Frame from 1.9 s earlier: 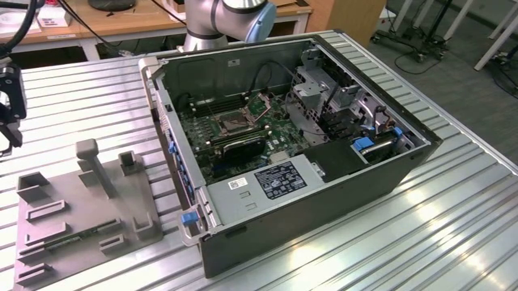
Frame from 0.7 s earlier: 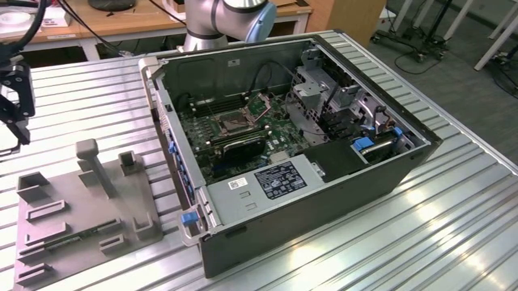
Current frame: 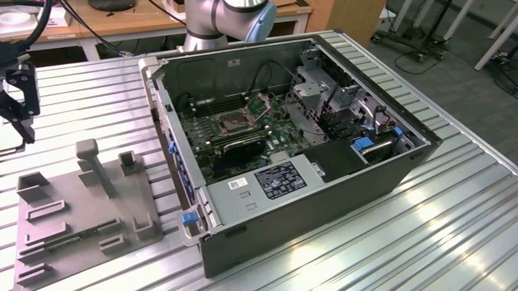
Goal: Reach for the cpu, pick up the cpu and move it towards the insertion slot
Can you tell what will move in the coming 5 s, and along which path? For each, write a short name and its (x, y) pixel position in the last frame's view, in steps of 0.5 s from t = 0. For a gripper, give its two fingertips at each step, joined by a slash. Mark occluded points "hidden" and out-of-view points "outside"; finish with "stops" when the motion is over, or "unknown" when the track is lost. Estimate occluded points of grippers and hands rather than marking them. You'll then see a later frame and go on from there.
square silver CPU chip: (3, 139) (1, 135) (1, 133) (5, 132) (8, 130) (12, 129) (16, 128) (18, 128) (19, 128) (24, 127) (27, 125)
gripper: (124, 160)/(90, 164) (123, 157)/(89, 161) (122, 154)/(88, 158) (124, 154)/(90, 158) (130, 153)/(96, 157) (134, 153)/(101, 157) (138, 152)/(104, 156) (138, 152)/(105, 156) (139, 152)/(105, 156) (142, 152)/(109, 156) (147, 151)/(114, 155)

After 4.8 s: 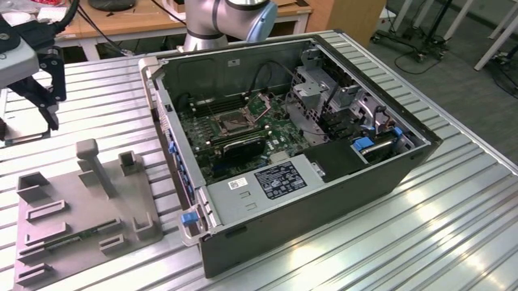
square silver CPU chip: (27, 126) (27, 124) (27, 122) (28, 118) (39, 116) (52, 114) (60, 112) (67, 111) (73, 110) (79, 109) (85, 108)
gripper: (145, 151)/(112, 155) (147, 151)/(114, 155) (146, 147)/(113, 151) (148, 145)/(115, 150) (157, 144)/(124, 148) (165, 143)/(133, 147) (172, 143)/(140, 147) (177, 142)/(146, 146) (182, 142)/(150, 145) (186, 141)/(155, 145) (191, 141)/(160, 144)

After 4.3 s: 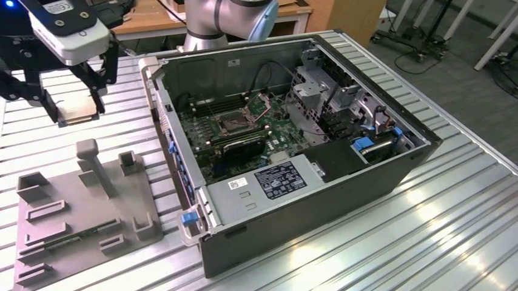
square silver CPU chip: (77, 109) (83, 108) (89, 108) (95, 107) (100, 106) (106, 105) (113, 103) (119, 102) (125, 101) (128, 100) (129, 100)
gripper: (184, 141)/(153, 145) (189, 141)/(158, 145) (193, 140)/(162, 144) (198, 140)/(167, 143) (202, 139)/(172, 143) (207, 139)/(177, 142) (212, 138)/(182, 142) (217, 137)/(188, 141) (222, 137)/(193, 140) (225, 137)/(196, 140) (227, 136)/(198, 140)

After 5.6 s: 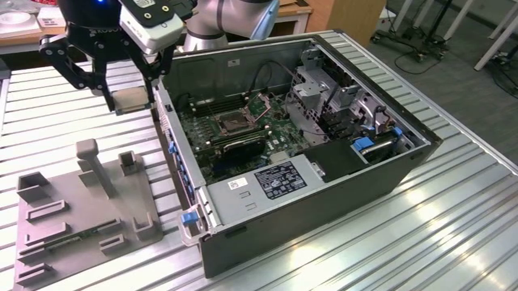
square silver CPU chip: (130, 100) (134, 99) (138, 99) (141, 98) (145, 97) (148, 96) (151, 95) (154, 94) (157, 93) (160, 92) (163, 91)
gripper: (227, 136)/(198, 140) (230, 136)/(201, 139) (233, 136)/(204, 139) (237, 135)/(209, 139) (241, 135)/(213, 138) (244, 134)/(216, 137) (244, 133)/(217, 137) (244, 133)/(217, 137) (244, 133)/(217, 137) (248, 133)/(220, 136) (252, 131)/(225, 134)

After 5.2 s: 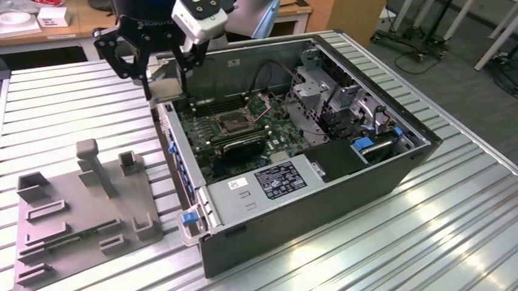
square silver CPU chip: (165, 90) (171, 86) (177, 83) (182, 81) (187, 79) (189, 78) (190, 78) (191, 78) stops
gripper: (255, 130)/(228, 133) (261, 127)/(235, 130) (265, 124)/(239, 126) (269, 121)/(244, 124) (274, 119)/(249, 122) (275, 119)/(251, 122) (276, 119)/(251, 122) stops

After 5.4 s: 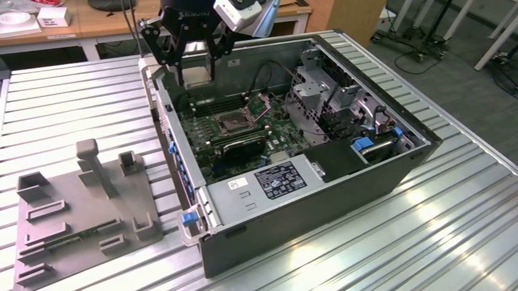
square silver CPU chip: (196, 77) (198, 76) (200, 76) (202, 75) (203, 74) (205, 74) (212, 71) (218, 69) (223, 66) (230, 65) (236, 65)
gripper: (281, 118)/(256, 121) (282, 118)/(257, 121) (284, 118)/(259, 121) (284, 118)/(259, 121) (284, 118)/(260, 121) (288, 116)/(264, 119) (294, 113)/(271, 116) (300, 111)/(277, 113) (302, 108)/(280, 110) (307, 106)/(286, 108) (316, 106)/(296, 108)

